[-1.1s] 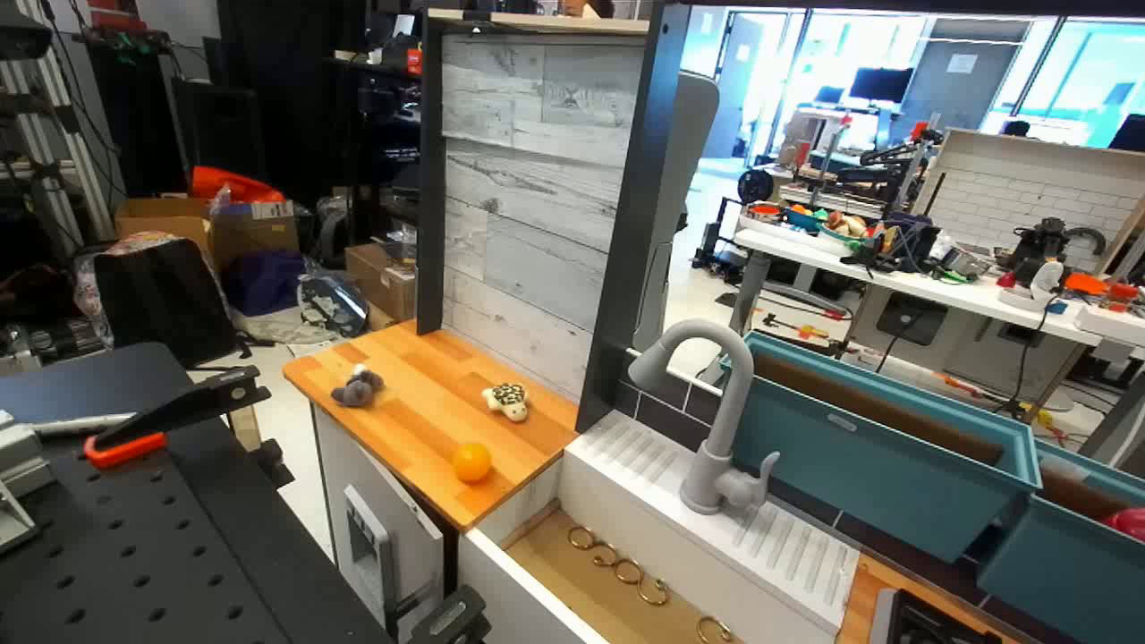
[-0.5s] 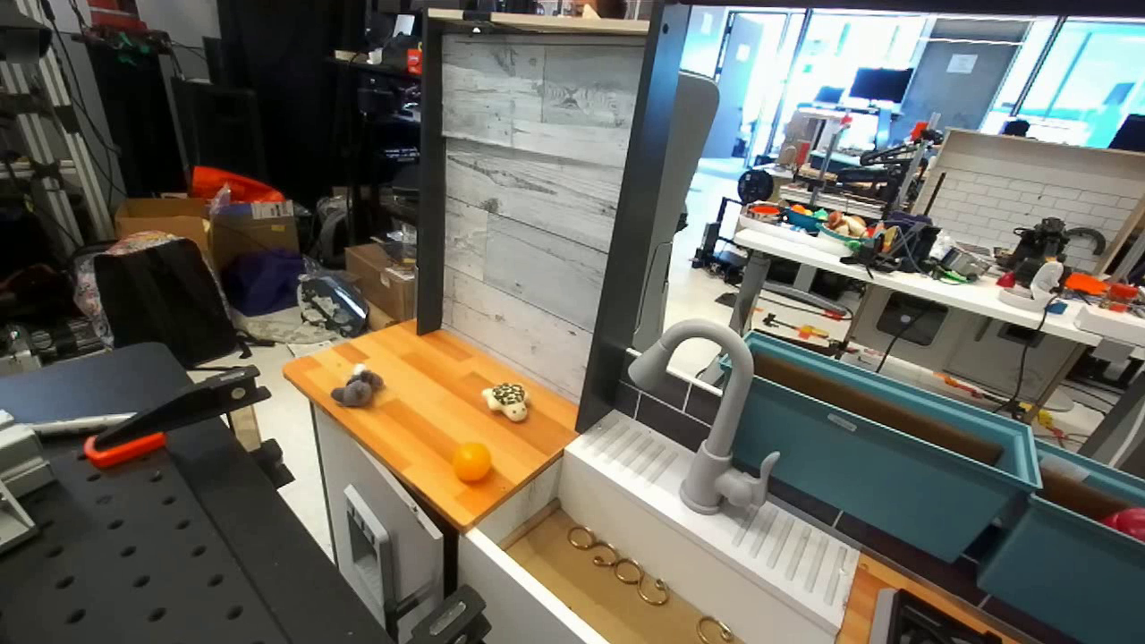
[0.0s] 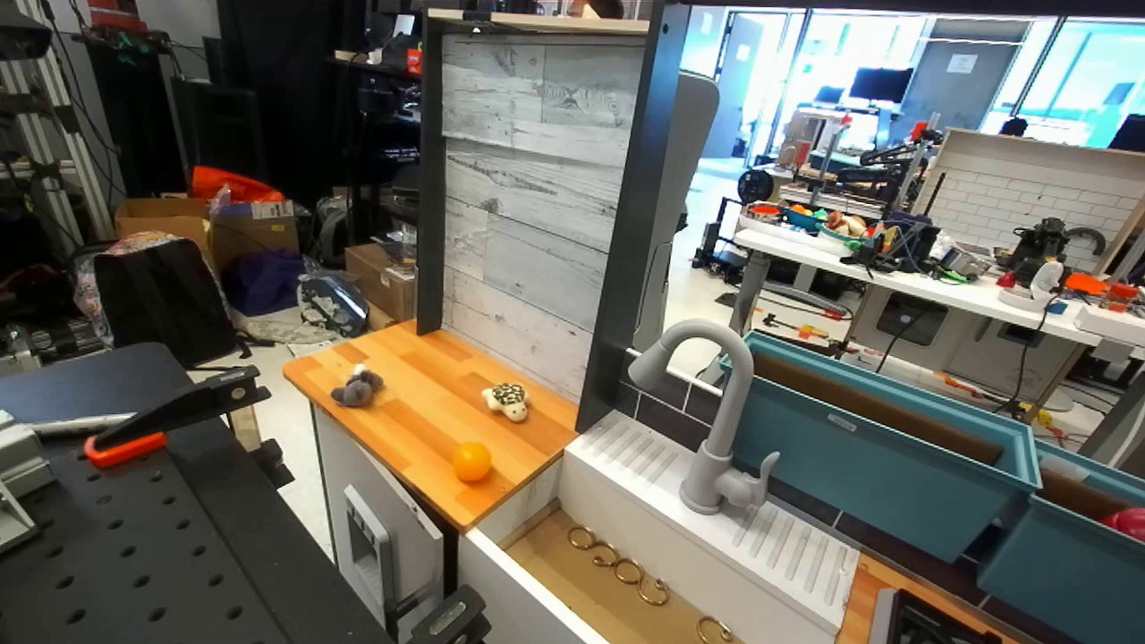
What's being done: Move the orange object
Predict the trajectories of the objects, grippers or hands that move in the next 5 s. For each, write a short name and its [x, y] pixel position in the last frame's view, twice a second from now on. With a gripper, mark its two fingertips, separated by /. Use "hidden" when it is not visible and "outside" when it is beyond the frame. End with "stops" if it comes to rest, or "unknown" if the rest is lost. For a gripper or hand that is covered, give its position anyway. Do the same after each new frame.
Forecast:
orange ball: [472, 462] [472, 462] [472, 462] [472, 462] [472, 462] [472, 462] [472, 462] [472, 462] [464, 454] [436, 431] [428, 421]
gripper: outside outside [683, 252]/[587, 237] [626, 405]/[550, 380] [563, 456]/[493, 430] [518, 463]/[449, 439] [500, 471]/[433, 446] [497, 474]/[442, 453] [481, 468]/[451, 456] [447, 442]/[419, 429] [443, 430]/[415, 419]

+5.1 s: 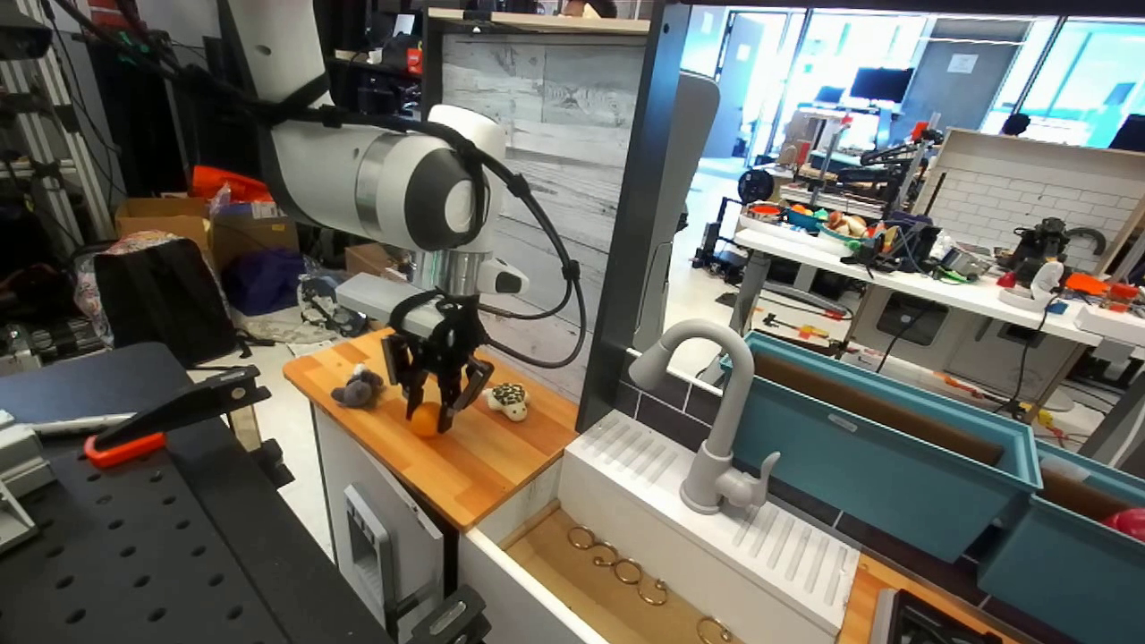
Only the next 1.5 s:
gripper: [443, 431]/[416, 420] [445, 433]/[412, 419] [460, 427]/[400, 405] [464, 417]/[404, 393]

